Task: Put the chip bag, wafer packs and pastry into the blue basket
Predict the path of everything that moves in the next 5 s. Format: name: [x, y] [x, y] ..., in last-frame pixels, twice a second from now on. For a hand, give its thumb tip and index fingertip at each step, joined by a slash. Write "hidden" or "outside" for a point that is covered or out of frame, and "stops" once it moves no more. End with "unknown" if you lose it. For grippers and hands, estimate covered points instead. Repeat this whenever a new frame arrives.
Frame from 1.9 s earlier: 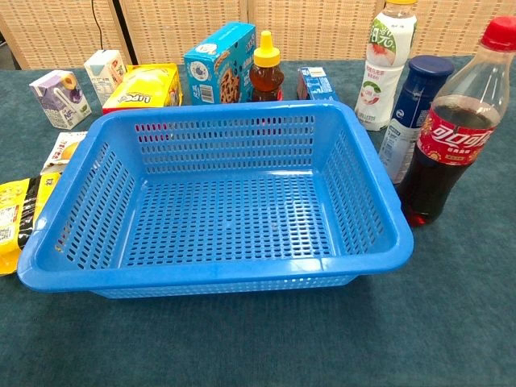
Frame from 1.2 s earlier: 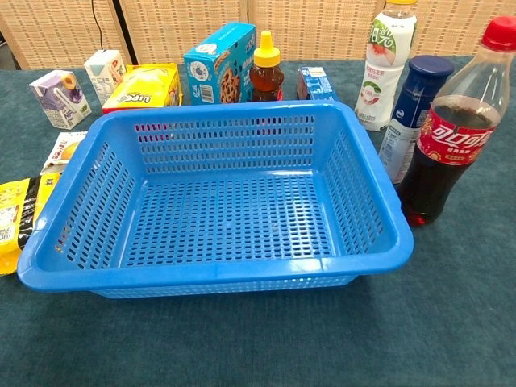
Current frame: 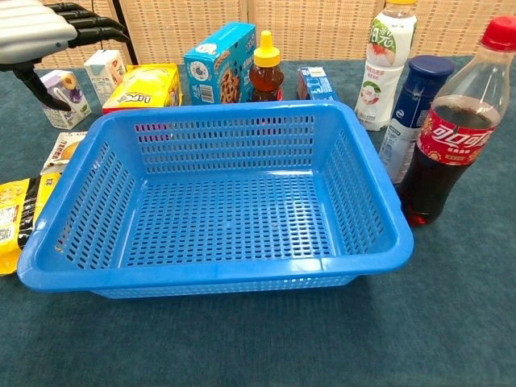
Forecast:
yellow and red Lipo bag: [145, 100] [146, 100] [148, 99] [153, 73] [129, 2] [216, 50] [254, 140] [278, 191] [285, 200] stops
left robot hand: [70, 109]/[130, 41] [98, 115]/[156, 58] [110, 125]/[179, 83] [123, 92]/[170, 54] outside [137, 86]/[125, 40] [196, 164]/[248, 116] [217, 193]/[300, 100] [98, 141]/[134, 29] outside [0, 222]/[31, 164]

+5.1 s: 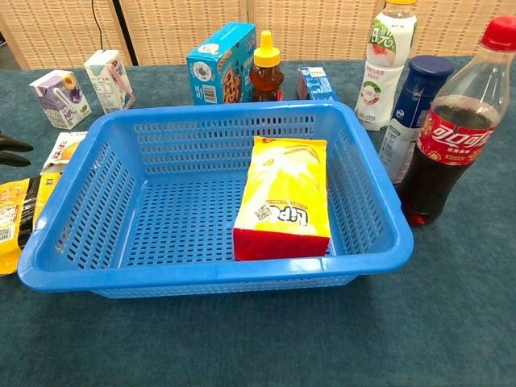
yellow and red Lipo bag: [285, 200] [285, 200] [286, 200] [286, 199] [285, 200] [285, 200] [285, 200] [301, 200] stops
yellow snack pack with black stripe: [19, 221] [21, 223] [17, 199] [44, 133] [127, 96] [198, 179] [197, 190] [212, 201] stops
left robot hand: [0, 222]/[31, 164] [0, 233]/[64, 178] [0, 218]/[58, 173] [23, 161]/[81, 114] [85, 122]/[169, 70] [161, 188]/[239, 164] [166, 199]/[256, 165] [170, 187]/[259, 122] [114, 91]/[151, 20] [45, 112]/[87, 30] [63, 176]/[105, 109]

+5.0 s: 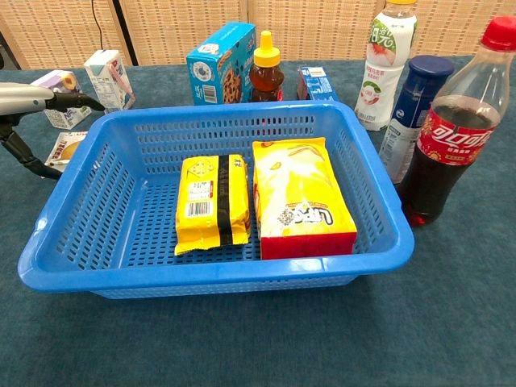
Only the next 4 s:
white pastry packet: [71, 154] [71, 154] [69, 140] [92, 81] [140, 104] [162, 173] [155, 200] [147, 217] [146, 220]
left robot hand: [63, 176]/[105, 109] [71, 177]/[112, 116] [70, 160]/[93, 127] [94, 113]/[121, 72] [135, 142]/[177, 96] [153, 185]/[202, 132] [147, 154]/[206, 64] outside outside

